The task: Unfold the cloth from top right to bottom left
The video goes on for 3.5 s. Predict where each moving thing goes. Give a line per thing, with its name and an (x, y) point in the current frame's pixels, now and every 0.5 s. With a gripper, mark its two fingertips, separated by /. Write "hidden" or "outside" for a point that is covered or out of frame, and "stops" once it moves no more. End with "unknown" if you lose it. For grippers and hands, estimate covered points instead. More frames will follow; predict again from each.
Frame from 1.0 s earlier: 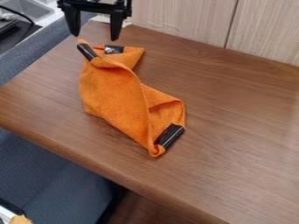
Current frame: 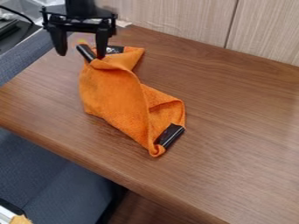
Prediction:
orange cloth with black tape: (126, 97) (126, 100) (124, 106) (117, 104) (101, 101) (89, 102) (86, 104) (83, 105)
black robot gripper: (62, 55)/(101, 59) (75, 66)/(99, 68) (87, 74)/(94, 75) (77, 68)/(83, 69) (49, 64)/(55, 65) (29, 69)/(42, 71) (20, 72)/(45, 74) (12, 75)/(48, 77)

